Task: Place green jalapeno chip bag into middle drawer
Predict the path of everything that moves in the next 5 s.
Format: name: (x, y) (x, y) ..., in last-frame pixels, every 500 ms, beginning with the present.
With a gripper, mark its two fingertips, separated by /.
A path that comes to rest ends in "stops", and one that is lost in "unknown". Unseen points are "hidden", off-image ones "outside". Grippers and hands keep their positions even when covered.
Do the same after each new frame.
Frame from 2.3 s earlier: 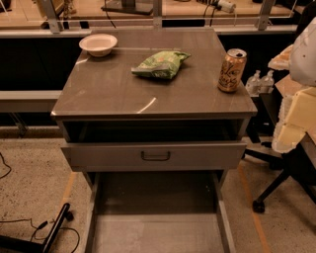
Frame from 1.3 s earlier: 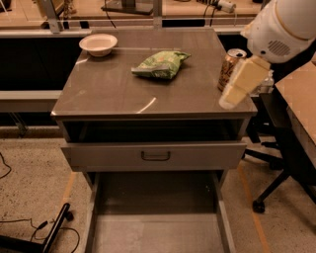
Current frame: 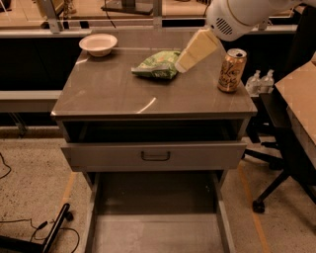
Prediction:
robot gripper: (179, 69)/(203, 24) (160, 66)/(179, 30) (148, 71)/(162, 41) (143, 75)/(157, 49) (141, 75)/(153, 54) (141, 74)/(151, 58) (145, 67)/(149, 63) stops

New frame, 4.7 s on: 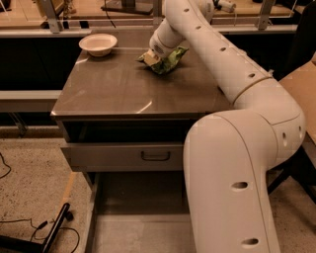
green jalapeno chip bag: (163, 60) (163, 60) (163, 60) (162, 60) (160, 59) (157, 57) (155, 52) (157, 45) (161, 40) (180, 46) (205, 66)
robot gripper: (147, 65)/(149, 62) (147, 65)/(149, 62) (147, 65)/(149, 62) (146, 64)/(148, 61) (144, 61)/(147, 58) (142, 58)/(145, 55) (138, 52)/(141, 49) (138, 44)/(141, 42) (140, 39)/(144, 36) (155, 43)/(159, 39) (179, 59)/(183, 55)

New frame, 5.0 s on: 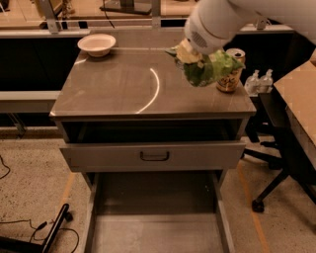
green jalapeno chip bag: (205, 66) (224, 97) (238, 123) (238, 135) (236, 134) (234, 156) (225, 176) (214, 192) (203, 208) (193, 210) (194, 211)
robot gripper: (179, 59)/(183, 55) (201, 91)/(203, 86) (216, 118)/(218, 112) (217, 128)/(220, 122) (215, 128)/(218, 122) (215, 151)/(217, 145) (212, 173)/(213, 168) (201, 188)/(202, 182) (190, 202)/(192, 197) (180, 205)/(181, 200) (180, 205)/(181, 200)

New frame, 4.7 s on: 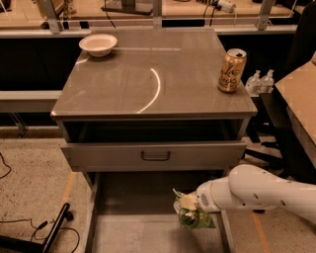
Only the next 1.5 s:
green jalapeno chip bag: (194, 210) (194, 211) (182, 218) (171, 225)
robot gripper: (180, 205)/(182, 200) (179, 205)/(181, 199) (173, 208)/(177, 197) (166, 211)/(174, 194)

